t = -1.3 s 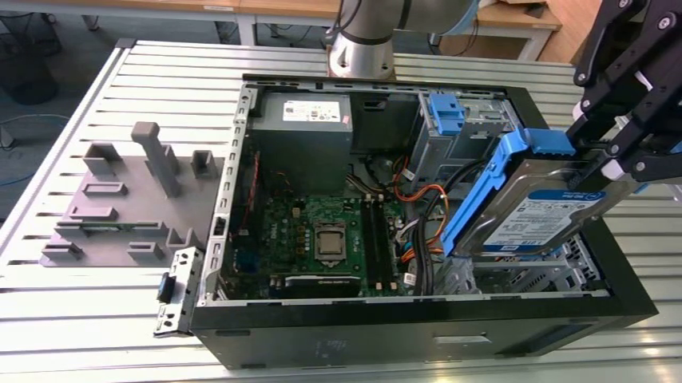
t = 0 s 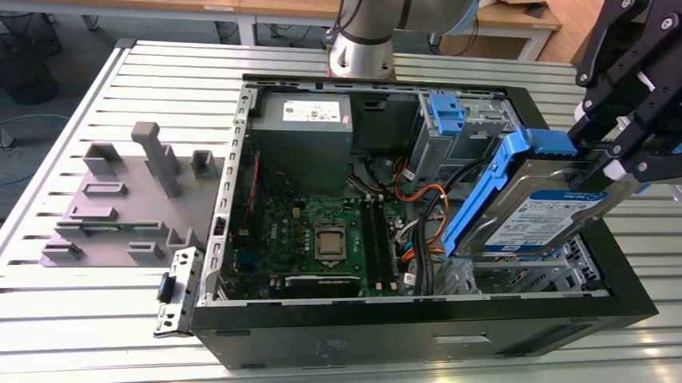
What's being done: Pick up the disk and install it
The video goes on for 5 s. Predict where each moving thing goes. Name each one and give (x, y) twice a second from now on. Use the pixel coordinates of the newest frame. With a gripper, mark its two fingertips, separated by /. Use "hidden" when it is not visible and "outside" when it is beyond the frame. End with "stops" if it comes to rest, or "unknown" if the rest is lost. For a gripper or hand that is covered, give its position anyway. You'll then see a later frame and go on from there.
hard disk in blue caddy: (543, 199) (544, 199) (545, 199) (545, 199) (550, 200) (556, 201) (562, 201) stops
black two-finger gripper: (580, 188)/(570, 160) (580, 188)/(571, 160) (581, 188)/(571, 160) (582, 188)/(572, 160) (588, 189)/(578, 160) (596, 190)/(586, 162) (603, 191)/(593, 163) (606, 190)/(597, 163) (606, 192)/(597, 165) stops

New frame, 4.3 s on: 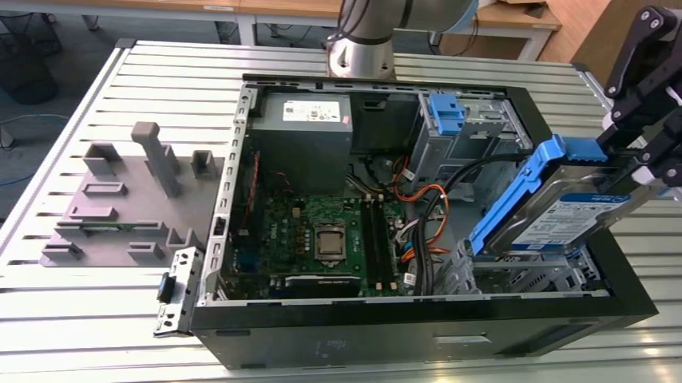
hard disk in blue caddy: (567, 202) (565, 203) (564, 204) (562, 205) (559, 205) (557, 205) stops
black two-finger gripper: (606, 194)/(597, 166) (604, 195)/(594, 168) (602, 196)/(592, 170) (599, 198)/(590, 172) (597, 196)/(587, 171) (594, 196)/(584, 171) (591, 197)/(582, 172) stops

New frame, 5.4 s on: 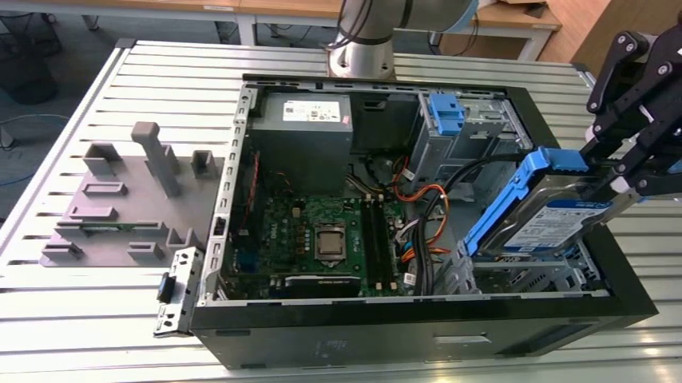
hard disk in blue caddy: (553, 207) (550, 210) (549, 213) (547, 214) (544, 217) (540, 220) (536, 224) (532, 228) (528, 231) (525, 235) (521, 237)
black two-finger gripper: (587, 200)/(579, 176) (584, 204)/(575, 179) (581, 206)/(572, 182) (579, 208)/(571, 184) (576, 212)/(568, 188) (571, 217)/(562, 193) (565, 222)/(556, 199) (558, 228)/(551, 205) (552, 233)/(545, 210) (548, 237)/(540, 215) (544, 241)/(536, 218)

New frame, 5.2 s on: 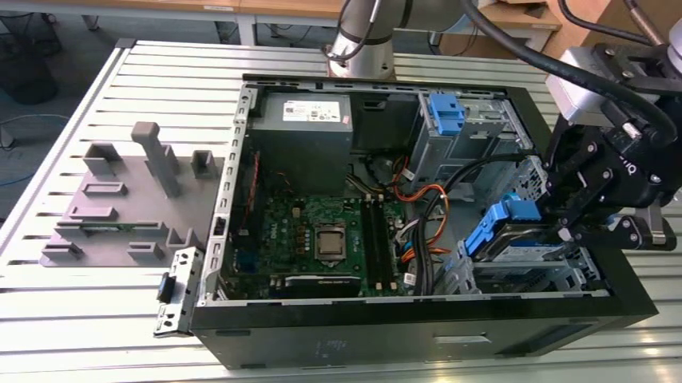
hard disk in blue caddy: (520, 238) (519, 239) (516, 242) (503, 256) (498, 262) stops
black two-finger gripper: (542, 243)/(535, 219) (540, 244)/(532, 220) (541, 244)/(530, 219) (542, 248)/(524, 216) (542, 249)/(521, 215) (540, 249)/(520, 215) (534, 251)/(518, 216) (531, 252)/(517, 216) stops

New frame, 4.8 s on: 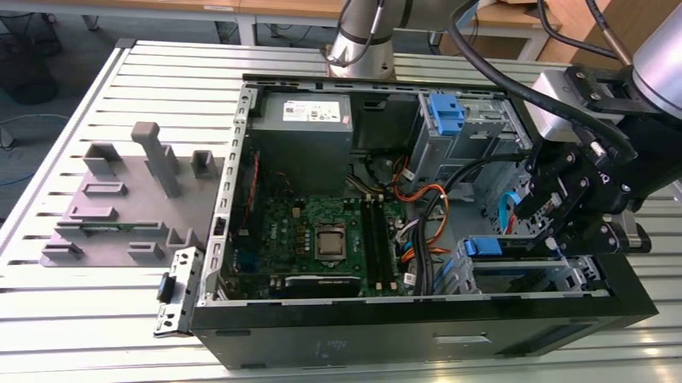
black two-finger gripper: (527, 250)/(515, 214) (526, 249)/(514, 213) (526, 249)/(514, 213) (527, 249)/(514, 213) (528, 249)/(515, 212) (529, 248)/(516, 212) (530, 247)/(516, 211) (530, 245)/(516, 209) (531, 243)/(517, 206) (528, 238)/(515, 202) (526, 233)/(514, 197)

